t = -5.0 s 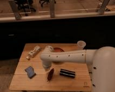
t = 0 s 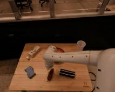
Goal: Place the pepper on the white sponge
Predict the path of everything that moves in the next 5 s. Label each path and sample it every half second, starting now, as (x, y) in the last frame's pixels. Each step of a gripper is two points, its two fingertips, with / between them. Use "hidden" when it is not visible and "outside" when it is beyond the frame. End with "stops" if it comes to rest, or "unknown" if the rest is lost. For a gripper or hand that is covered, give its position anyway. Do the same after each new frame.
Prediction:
dark red pepper: (50, 75) (50, 75) (50, 75) (50, 75) (50, 75) (50, 75) (51, 73) (51, 72) (51, 71) (50, 71) (50, 70)
robot's right gripper: (48, 71)/(47, 69) (49, 74)/(47, 69) (48, 72)/(47, 68) (49, 74)/(47, 67) (51, 77)/(47, 65) (51, 78)/(47, 67) (50, 78)/(47, 69) (49, 75)/(47, 72) (47, 74)/(47, 73) (46, 73)/(46, 72) (46, 71)/(46, 71)

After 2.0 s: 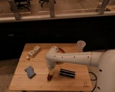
dark red pepper: (50, 75) (50, 75) (51, 73) (51, 72) (51, 71) (50, 71) (50, 70) (48, 70) (46, 70) (45, 70) (43, 70)
robot's right gripper: (51, 77)/(47, 65) (51, 78)/(47, 67) (50, 78)/(47, 69) (49, 75)/(47, 72) (47, 74)/(47, 73) (46, 73)/(46, 72) (46, 71)/(46, 71) (45, 71)/(45, 70) (40, 71)/(40, 70) (36, 71)/(36, 70) (33, 71)/(33, 71)

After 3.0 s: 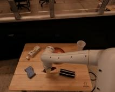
dark red pepper: (50, 70) (48, 70) (46, 70) (45, 70) (43, 70) (41, 70) (40, 70) (38, 70) (36, 70) (35, 69) (33, 69)
robot's right gripper: (46, 71)/(46, 71) (45, 71)/(45, 70) (40, 71)/(40, 70) (36, 71)/(36, 70) (33, 71)/(33, 71) (31, 72)/(30, 71) (31, 73)/(30, 71) stops

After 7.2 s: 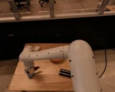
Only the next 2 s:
robot's right gripper: (30, 74)/(29, 72) (29, 74)/(28, 72) (29, 73)/(28, 73) (28, 74)/(27, 73) (28, 74)/(27, 73)

